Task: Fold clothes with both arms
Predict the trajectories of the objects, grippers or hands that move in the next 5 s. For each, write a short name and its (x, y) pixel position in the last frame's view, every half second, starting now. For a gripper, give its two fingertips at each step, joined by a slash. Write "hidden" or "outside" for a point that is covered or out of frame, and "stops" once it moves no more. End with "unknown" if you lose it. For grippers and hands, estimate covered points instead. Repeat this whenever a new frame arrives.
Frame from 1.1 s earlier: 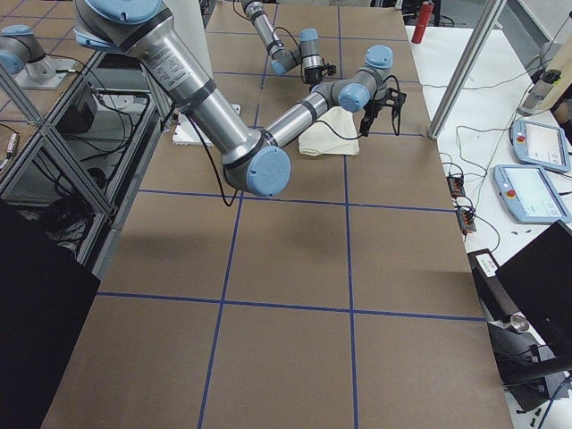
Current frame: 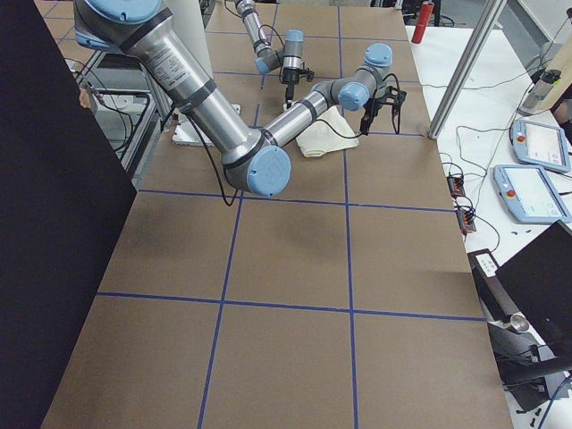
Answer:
robot's left gripper: (285, 111)/(285, 110) (291, 93)/(290, 92) (322, 56)/(320, 60) (345, 15)/(340, 25) outside/(335, 0) outside/(328, 1) outside/(320, 4) stops
robot's right gripper: (373, 117)/(365, 134) (372, 119)/(364, 136) (371, 140)/(367, 160) (363, 195)/(366, 217) (336, 249)/(343, 276) (318, 268)/(322, 297) (313, 276)/(316, 305) (312, 281)/(312, 312) (316, 271)/(315, 303) (316, 266)/(314, 297) (319, 264)/(315, 295)

